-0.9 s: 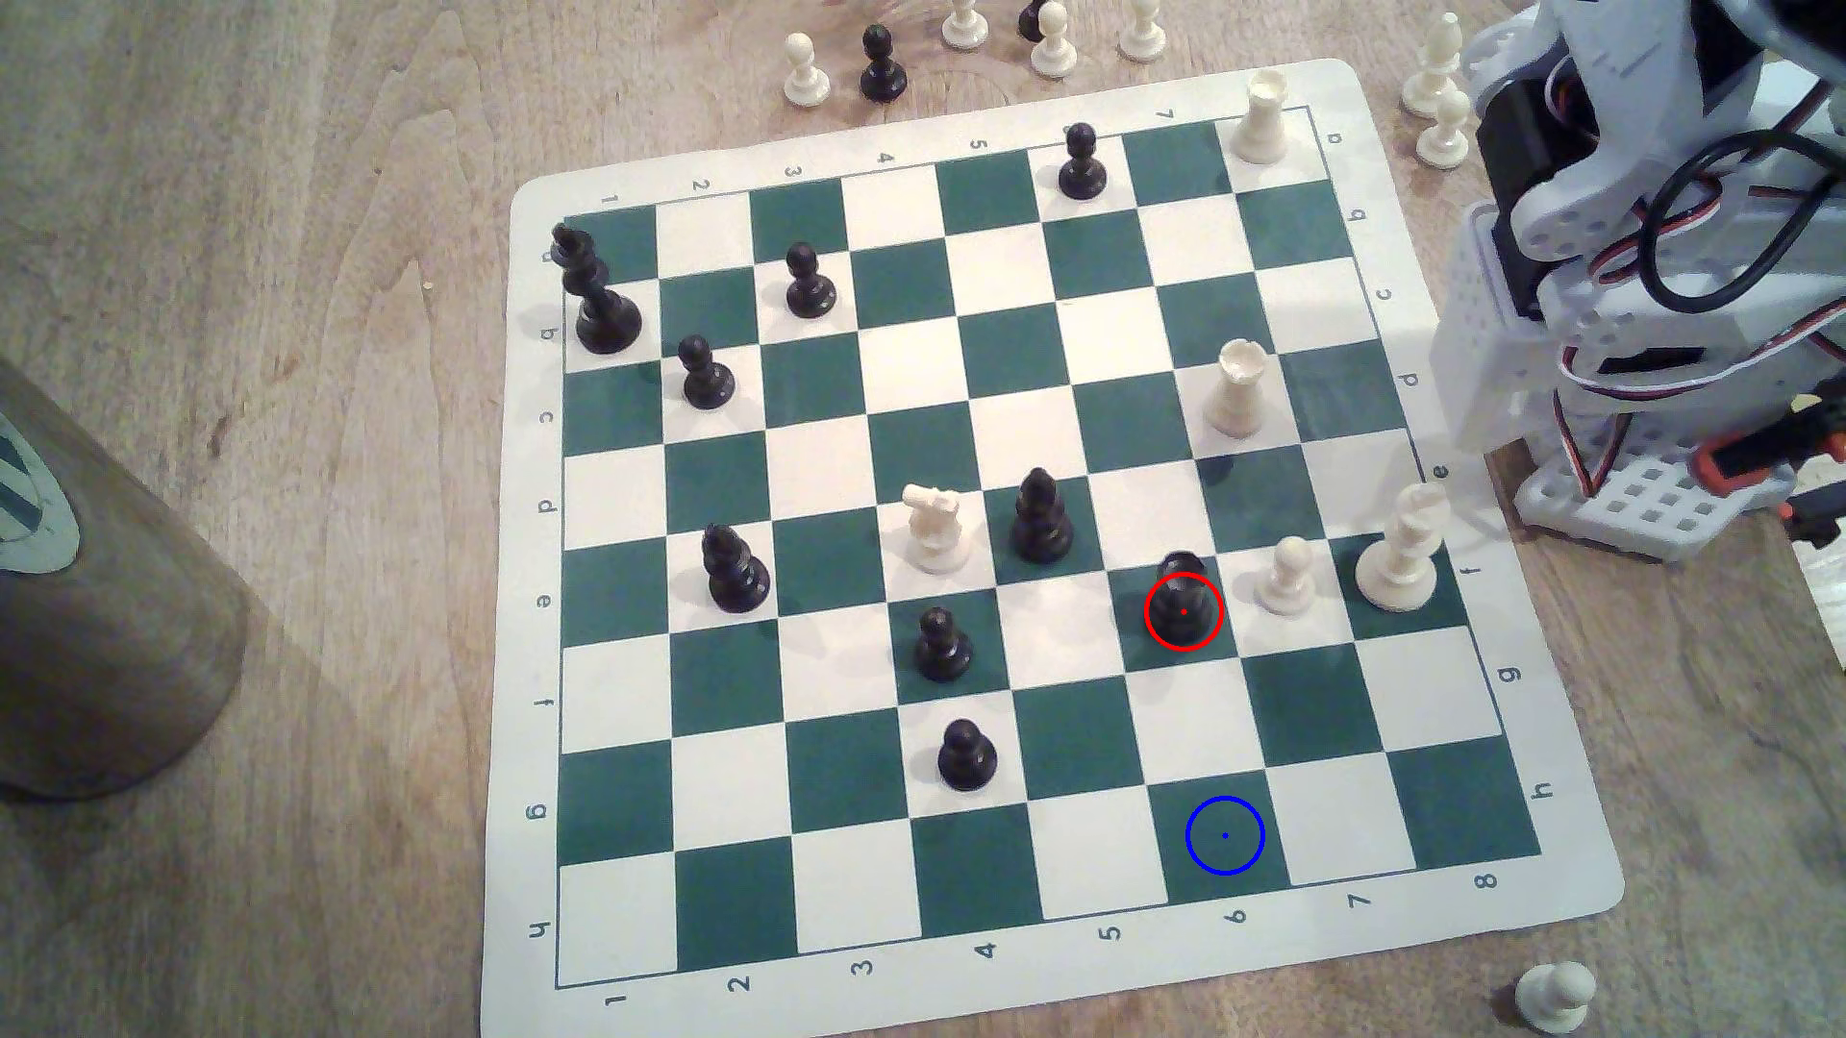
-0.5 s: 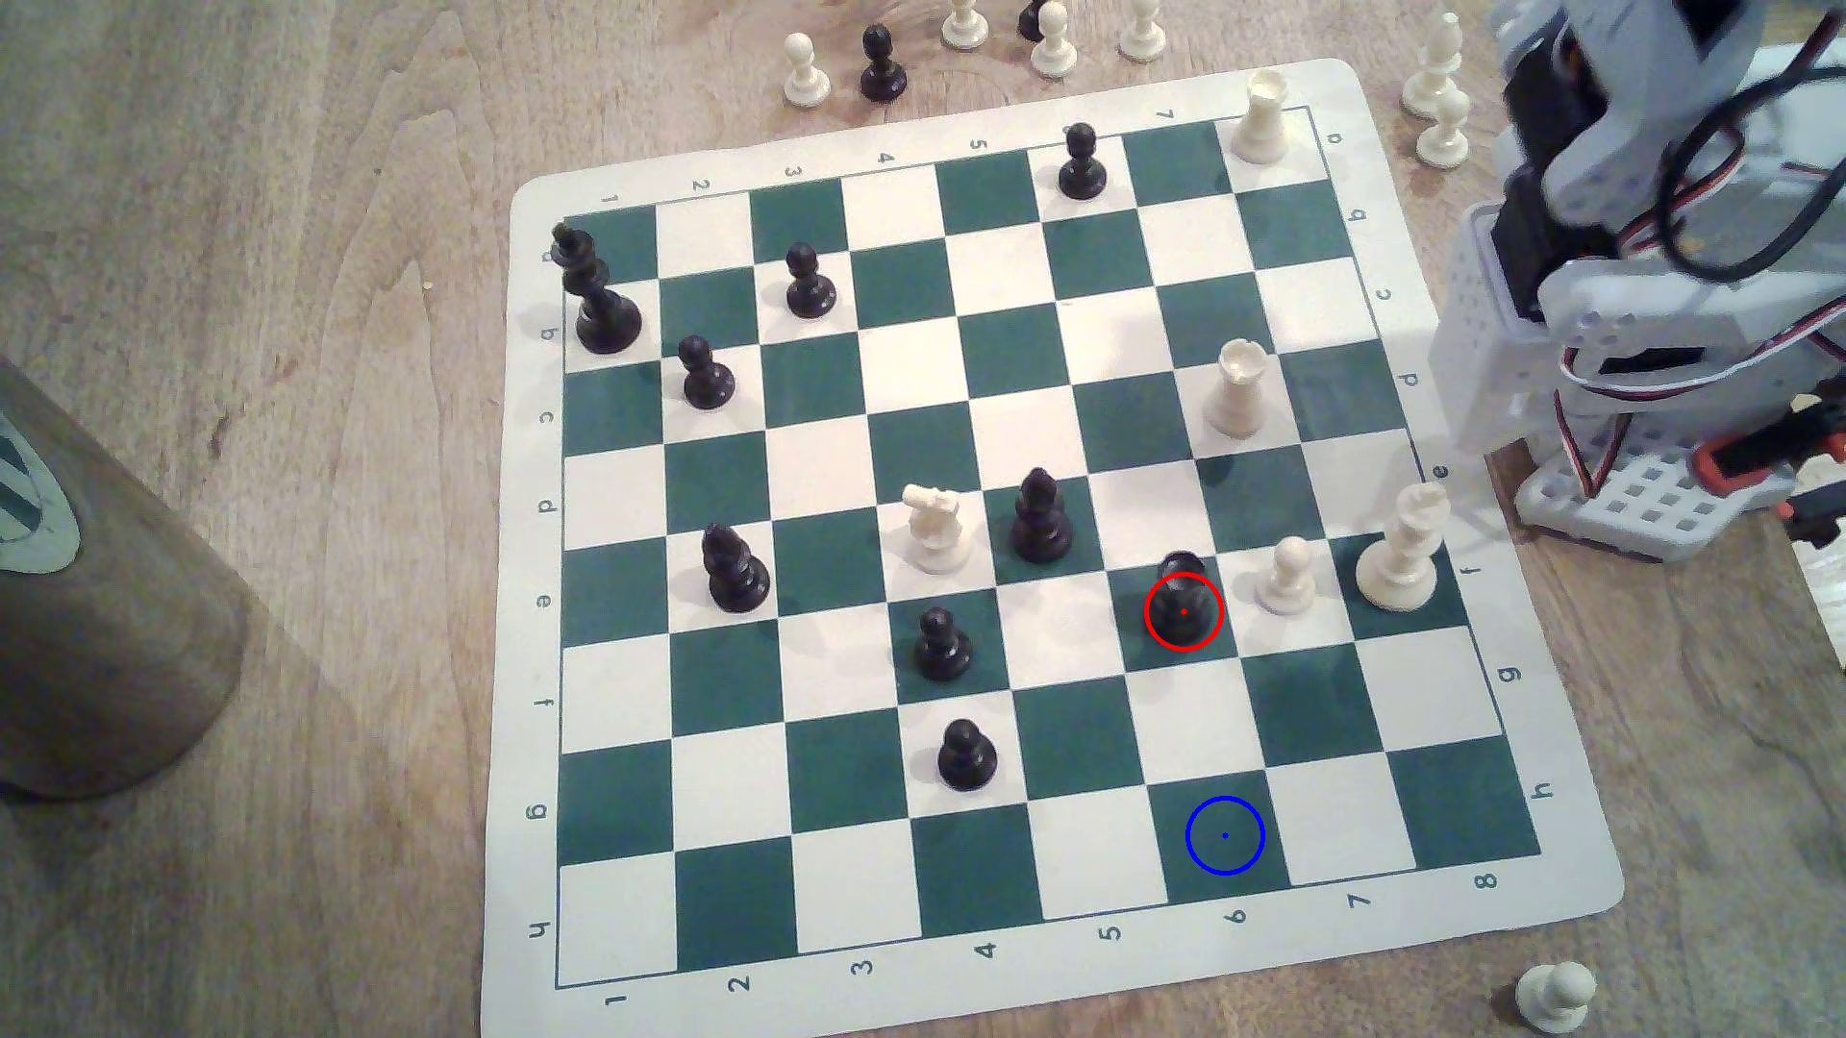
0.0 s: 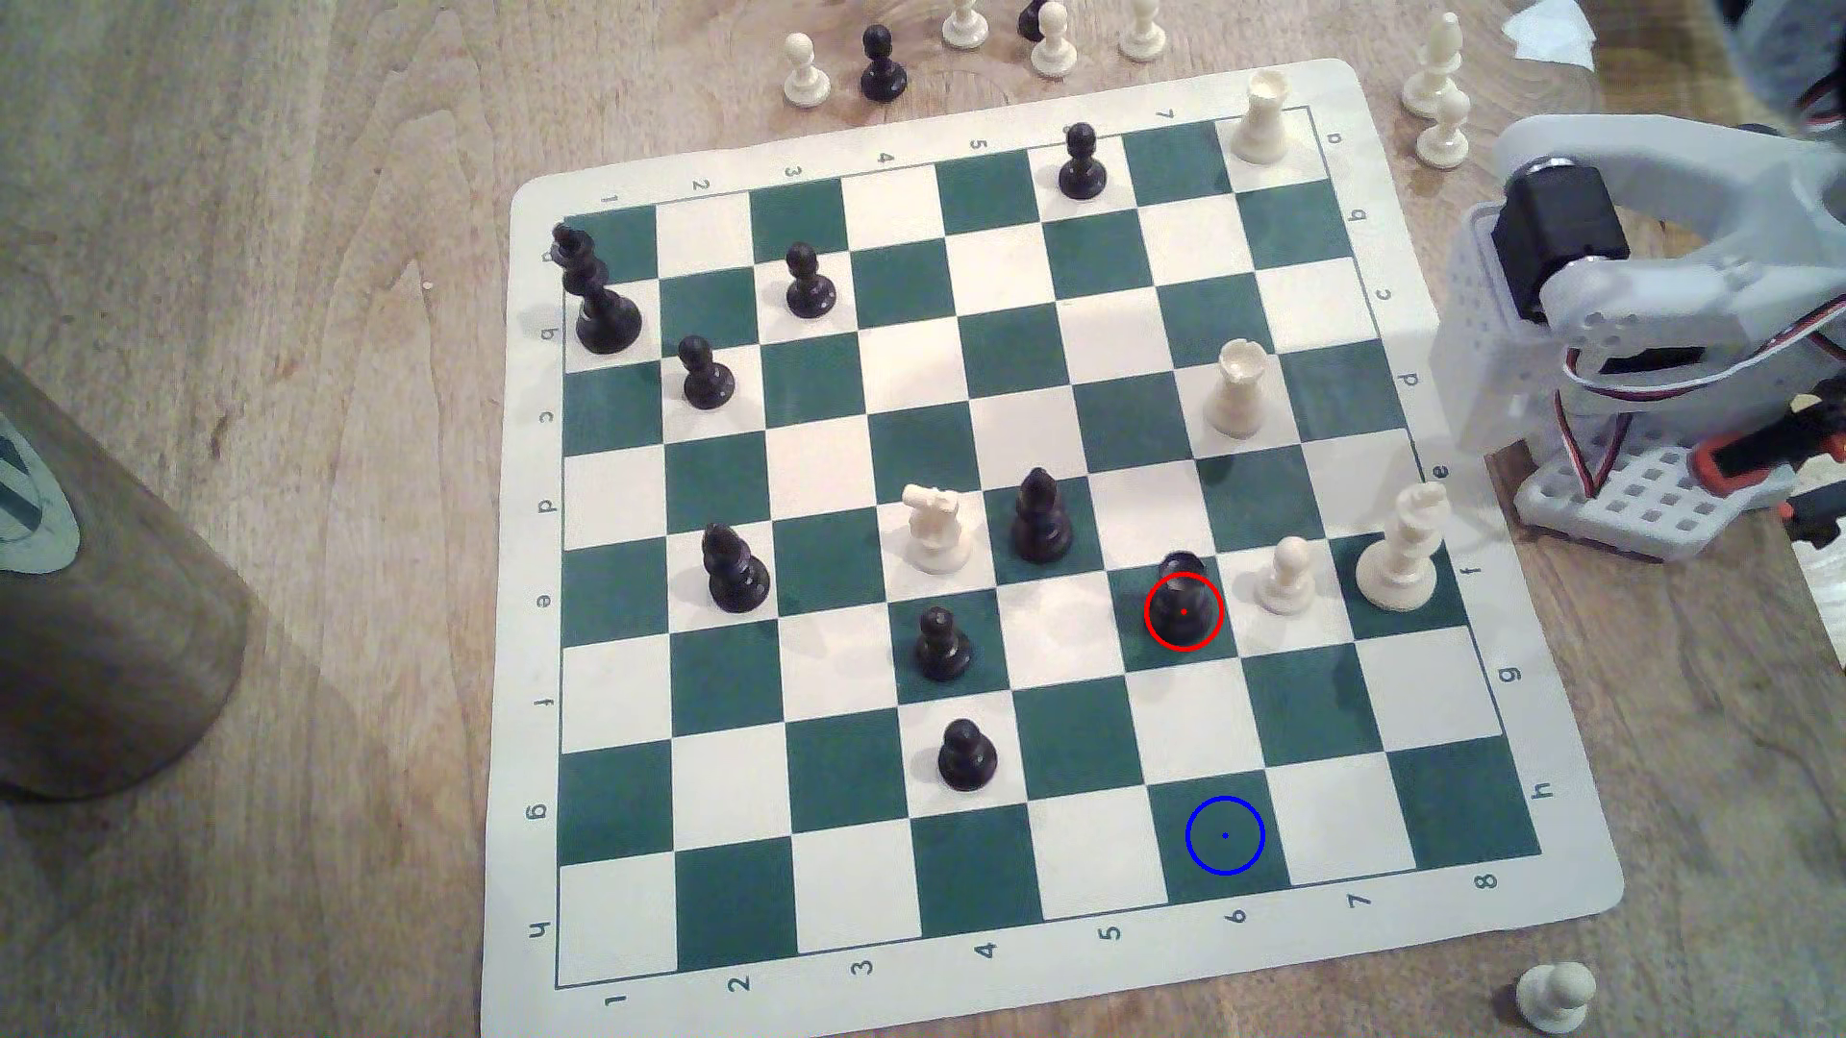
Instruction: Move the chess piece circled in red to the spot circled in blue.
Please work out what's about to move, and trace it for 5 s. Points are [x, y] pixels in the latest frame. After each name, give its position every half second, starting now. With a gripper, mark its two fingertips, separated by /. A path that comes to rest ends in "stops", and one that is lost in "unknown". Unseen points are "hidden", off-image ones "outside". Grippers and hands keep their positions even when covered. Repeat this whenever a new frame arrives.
gripper: outside outside [1343, 422]/[1343, 422] [1290, 576]/[1288, 569] [1278, 676]/[1259, 601] [1254, 728]/[1235, 652] [1216, 763]/[1202, 690] [1189, 763]/[1180, 696] [1180, 767]/[1171, 707] [1187, 770]/[1178, 707] [1206, 776]/[1203, 756]

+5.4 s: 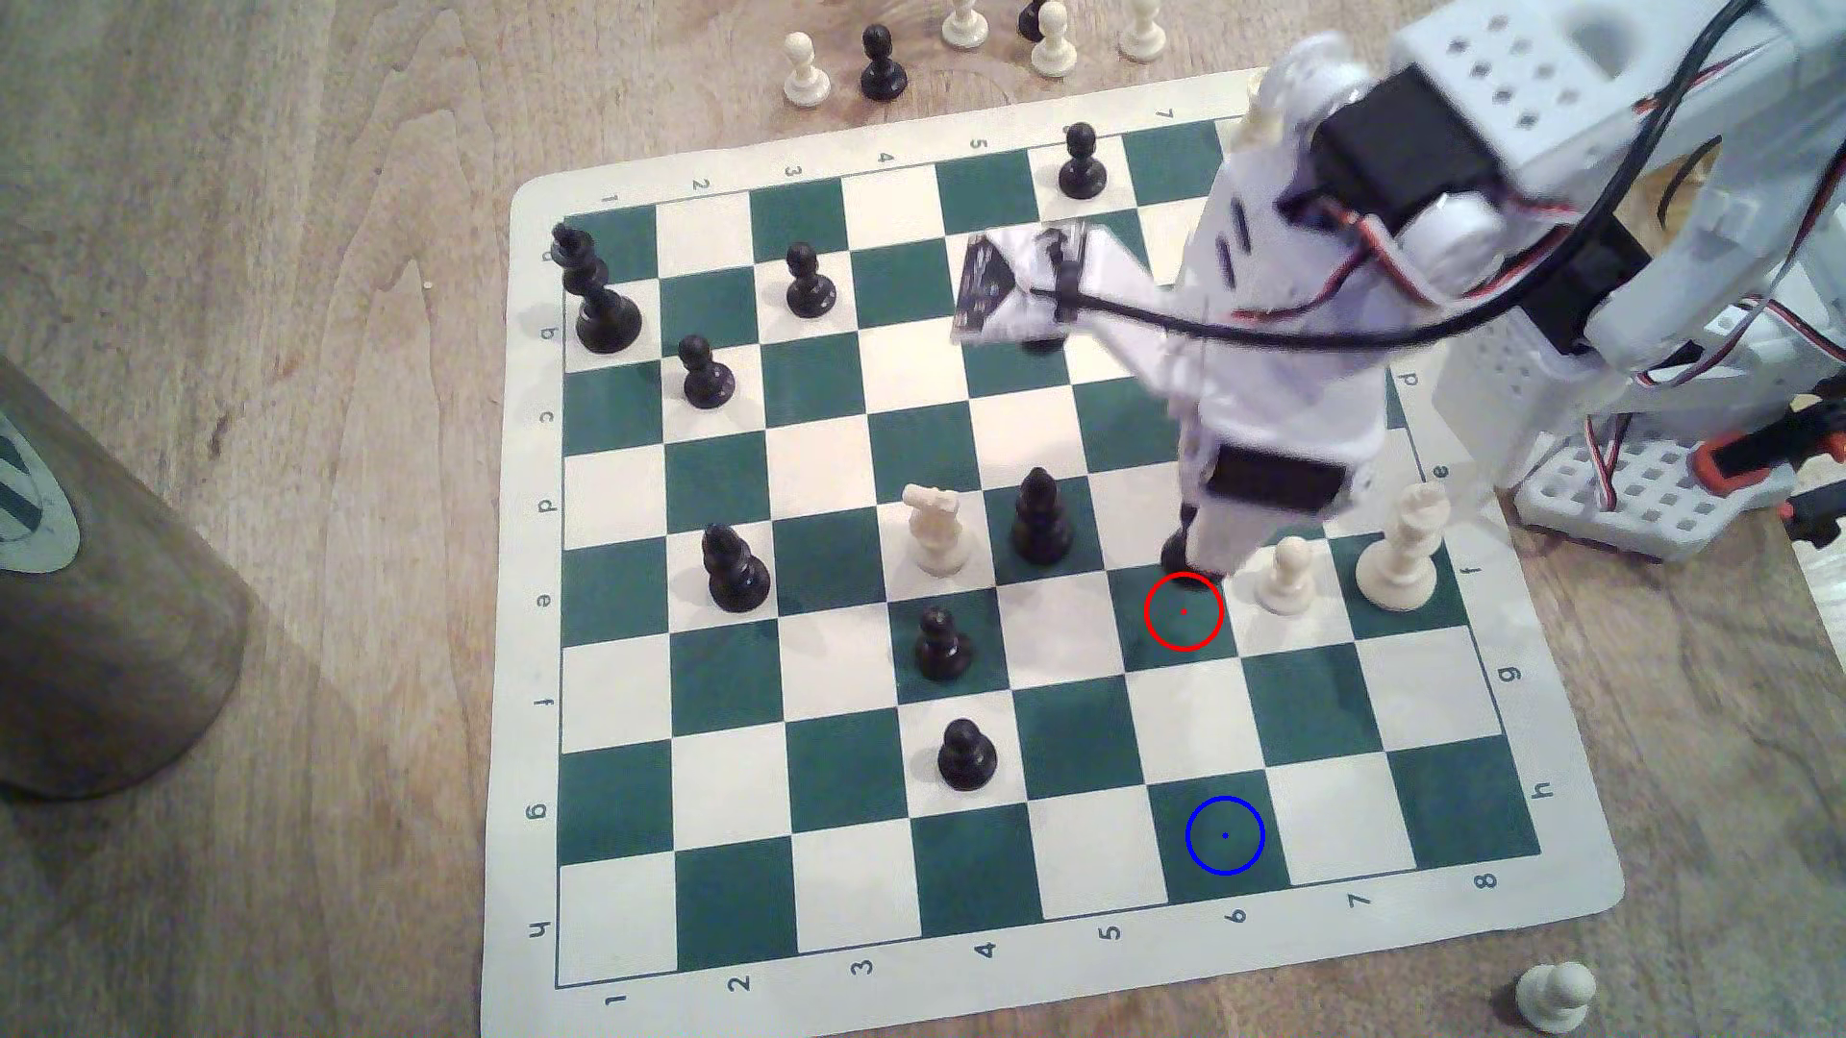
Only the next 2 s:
black rook: [1191, 542] [1197, 669] [1211, 776] hidden hidden
gripper: [1218, 728]/[1214, 708] [1243, 862]/[1234, 840] [1265, 1016]/[1254, 993] outside/[1244, 1021] outside/[1258, 1030]

